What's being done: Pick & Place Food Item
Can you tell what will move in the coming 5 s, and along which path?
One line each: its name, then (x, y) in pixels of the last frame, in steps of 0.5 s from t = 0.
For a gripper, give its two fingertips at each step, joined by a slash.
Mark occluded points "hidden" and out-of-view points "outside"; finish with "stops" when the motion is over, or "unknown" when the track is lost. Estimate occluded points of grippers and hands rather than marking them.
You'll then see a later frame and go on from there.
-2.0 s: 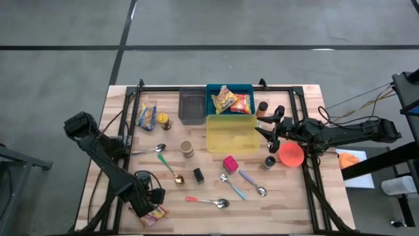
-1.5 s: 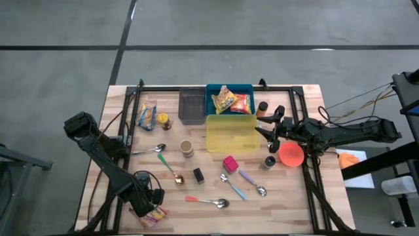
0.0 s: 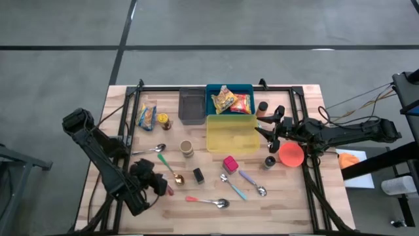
pink snack packet: (160, 186) (172, 168) (183, 140) (206, 114) (217, 97) (221, 97) (220, 101) (216, 105) stops
robot's left gripper: (163, 175)/(163, 175) (173, 162)/(173, 162) (180, 134)/(180, 134) (206, 104)/(206, 104) (217, 85)/(217, 85) (222, 86)/(222, 86) (223, 92)/(223, 92) (224, 89)/(229, 94) (225, 87)/(231, 96) (217, 92)/(223, 102) (190, 104)/(199, 112)

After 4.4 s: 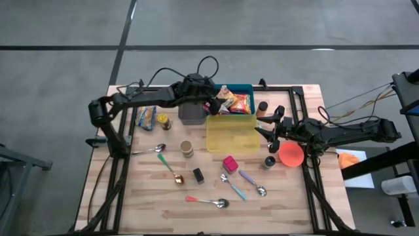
robot's left gripper: (219, 91)/(226, 100) (196, 101)/(204, 110) (169, 110)/(180, 116) (151, 106)/(164, 111) (144, 100)/(156, 104) (146, 102)/(157, 108) (150, 104)/(161, 109) (146, 102)/(158, 105) (144, 107)/(155, 110) (147, 109)/(156, 112) (152, 110)/(152, 110)

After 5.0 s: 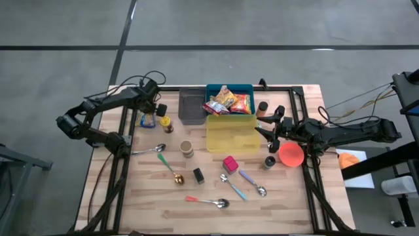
blue snack packet: (146, 115) (147, 113) (156, 103) (167, 95) (184, 93) (205, 93) (229, 91) (233, 95) (232, 100) (236, 104) (238, 105)
robot's left gripper: (152, 110)/(152, 110) (153, 107)/(154, 107) (158, 97)/(158, 97) (170, 89)/(170, 89) (182, 89)/(182, 90) (205, 90)/(205, 90) (231, 87)/(231, 88) (234, 93)/(234, 94) (232, 94)/(233, 96) (230, 92)/(235, 100) (229, 89)/(236, 98)

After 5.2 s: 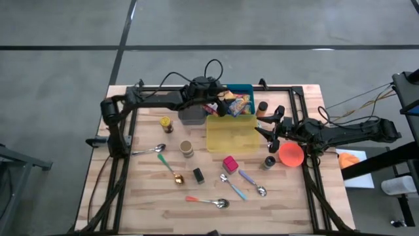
robot's left gripper: (229, 90)/(235, 100) (226, 96)/(230, 109) (200, 109)/(204, 123) (174, 115)/(177, 129) (165, 119)/(166, 131) (165, 121)/(167, 133) (164, 119)/(168, 130) (165, 119)/(173, 128) (157, 116)/(167, 123) stops

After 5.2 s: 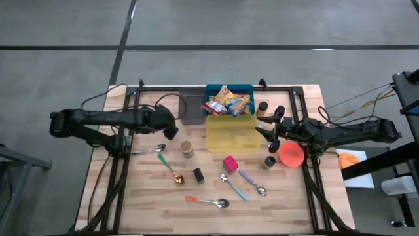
robot's left gripper: (160, 116)/(170, 123) (160, 117)/(171, 123) (161, 118)/(172, 123) (162, 117)/(173, 122) (163, 118)/(172, 123) (164, 118)/(172, 122) (164, 114)/(173, 118) (167, 93)/(176, 97) (179, 83)/(188, 87) (183, 84)/(191, 89) (182, 87)/(190, 91)

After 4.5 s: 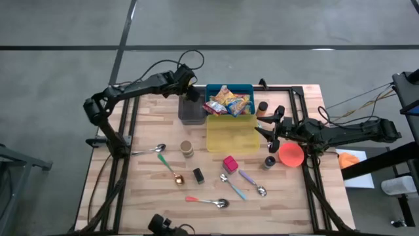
robot's left gripper: (183, 84)/(191, 89) (182, 87)/(190, 91) (181, 90)/(189, 94) (180, 89)/(190, 94) (180, 88)/(192, 94) (180, 86)/(192, 92) (179, 100)/(192, 108) (176, 114)/(188, 122) (179, 130)/(190, 139) (181, 138)/(192, 148) (181, 142)/(191, 152)

